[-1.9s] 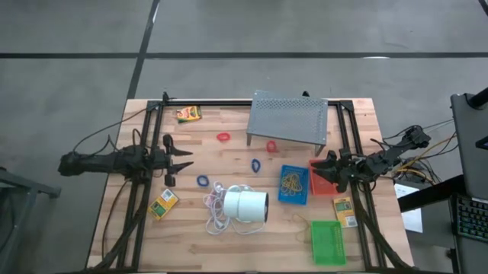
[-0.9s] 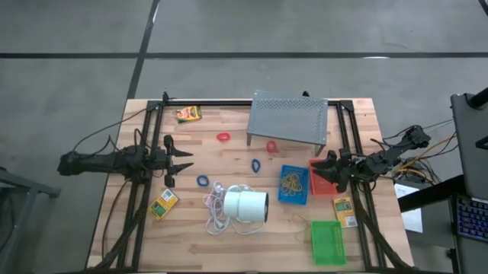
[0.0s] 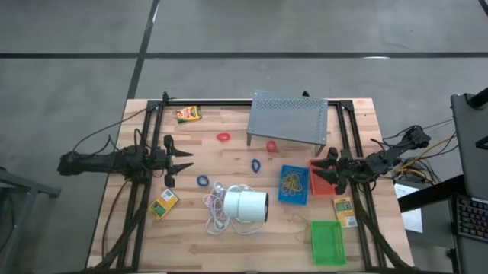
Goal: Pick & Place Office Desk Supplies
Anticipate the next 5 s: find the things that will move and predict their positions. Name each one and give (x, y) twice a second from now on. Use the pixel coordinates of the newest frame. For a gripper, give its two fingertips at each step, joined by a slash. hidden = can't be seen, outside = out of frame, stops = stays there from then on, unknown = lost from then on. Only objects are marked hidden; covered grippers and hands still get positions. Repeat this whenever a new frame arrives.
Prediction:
robot's right gripper: (312, 171)/(311, 164) (315, 168)/(313, 161) (318, 164)/(316, 155) (303, 173)/(304, 165) (298, 187)/(303, 180) (298, 208)/(304, 200) (300, 223)/(307, 216) stops

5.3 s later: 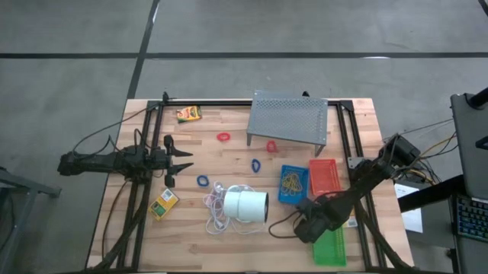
robot's right gripper: (302, 224)/(307, 217) (302, 223)/(307, 217) (303, 221)/(304, 220) (301, 220)/(301, 220) (298, 214)/(298, 214) (295, 206)/(295, 205) (297, 194)/(297, 194) (299, 176)/(299, 176) (298, 176)/(298, 176) (297, 182)/(297, 182) (295, 185)/(295, 185)

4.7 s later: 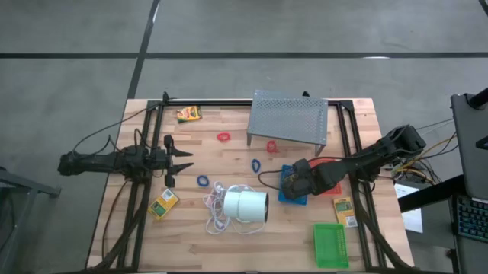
robot's right gripper: (297, 183)/(297, 183) (296, 185)/(296, 185) (297, 187)/(297, 187) (296, 187)/(296, 187) (294, 185)/(296, 184) (290, 186)/(296, 184) (285, 179)/(290, 176) (281, 175)/(285, 171) (287, 179)/(290, 172) (300, 162)/(302, 155) (315, 154)/(316, 148)

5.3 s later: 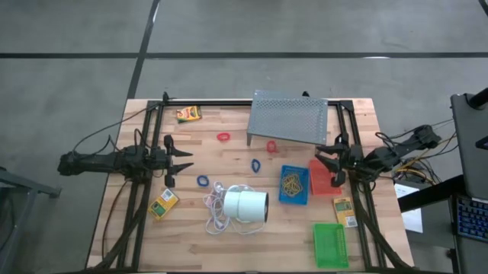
robot's right gripper: (315, 155)/(315, 148) (312, 157)/(313, 150) (312, 156)/(313, 149) (305, 155)/(308, 150) (310, 168)/(311, 162) (332, 179)/(334, 173) (340, 196)/(342, 190) (344, 202)/(347, 195) (341, 208)/(346, 201) stops

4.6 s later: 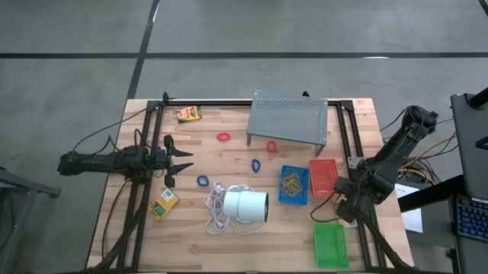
robot's right gripper: (342, 207)/(346, 199) (342, 207)/(348, 202) (340, 205)/(347, 200) (333, 199)/(338, 192) (320, 188)/(326, 182) (320, 178)/(322, 168) (334, 184)/(333, 174) (336, 183)/(336, 173) (340, 184)/(340, 176) (331, 182)/(332, 174) (320, 174)/(326, 168)

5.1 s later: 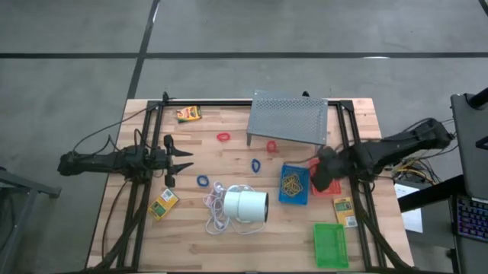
robot's right gripper: (320, 179)/(327, 175) (328, 198)/(338, 197) (332, 214)/(342, 214) (329, 211)/(340, 211) (328, 207)/(338, 206) (332, 206)/(341, 206) stops

